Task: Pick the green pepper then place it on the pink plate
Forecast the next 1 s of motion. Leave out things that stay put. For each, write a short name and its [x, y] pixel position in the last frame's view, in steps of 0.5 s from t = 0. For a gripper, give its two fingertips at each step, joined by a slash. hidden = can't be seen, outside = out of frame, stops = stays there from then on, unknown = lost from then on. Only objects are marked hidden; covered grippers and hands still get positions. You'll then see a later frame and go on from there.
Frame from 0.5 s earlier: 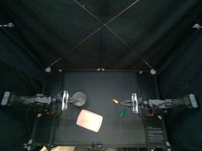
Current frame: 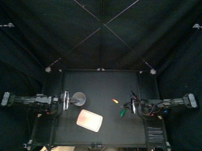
right gripper: [120, 107]/[120, 106] [124, 113]/[123, 112] [124, 115]/[121, 111]

